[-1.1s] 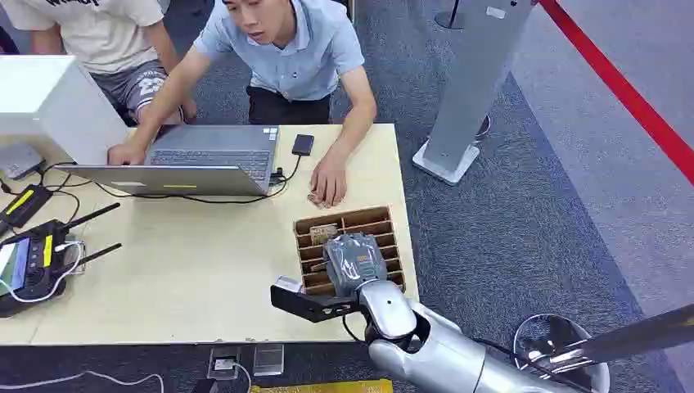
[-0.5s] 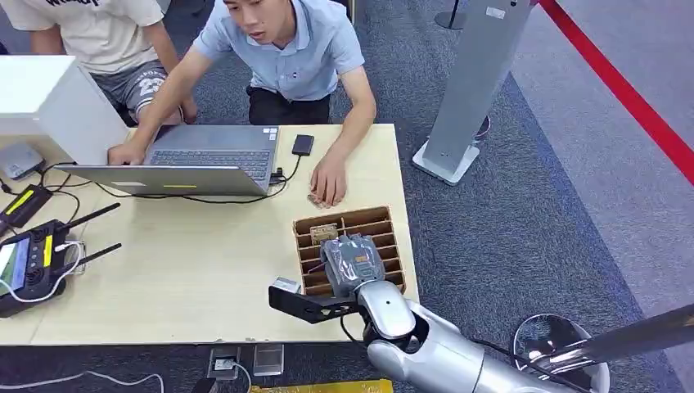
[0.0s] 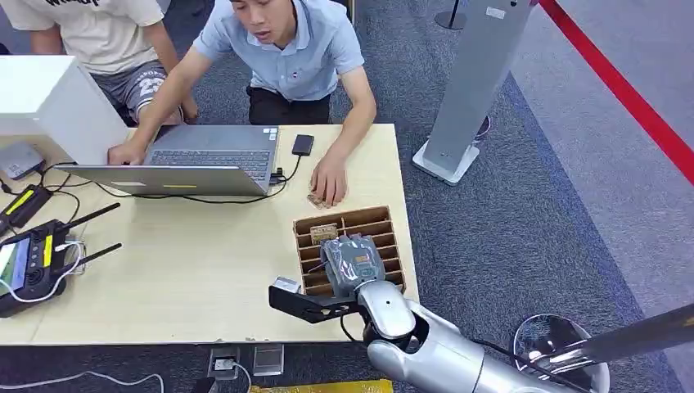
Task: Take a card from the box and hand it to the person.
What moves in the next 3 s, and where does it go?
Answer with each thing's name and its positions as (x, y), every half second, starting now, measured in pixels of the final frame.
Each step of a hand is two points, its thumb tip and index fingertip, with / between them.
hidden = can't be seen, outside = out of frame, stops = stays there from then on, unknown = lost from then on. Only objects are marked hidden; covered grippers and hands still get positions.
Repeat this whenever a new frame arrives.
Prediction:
yellow-green printed card: (331, 263) (337, 242) (339, 203) (351, 175) (365, 162) (344, 166) (321, 188)
five-fingered robot hand: (332, 267)/(326, 257) (347, 240)/(340, 233) (361, 195)/(354, 189) (379, 170)/(374, 162) (390, 170)/(391, 155) (385, 179)/(396, 141) (385, 188)/(401, 129)
left hand of person in blue shirt: (136, 167)/(117, 169) (127, 160)/(113, 160) (189, 136)/(181, 147) (321, 121)/(315, 152) (352, 124)/(347, 154) (331, 135)/(328, 163) (307, 164)/(305, 189)
right hand of person in blue shirt: (312, 189)/(318, 201) (312, 189)/(318, 201) (312, 188)/(318, 200) (312, 188)/(318, 200) (315, 184)/(322, 198) (325, 173)/(335, 190) (334, 166)/(346, 181)

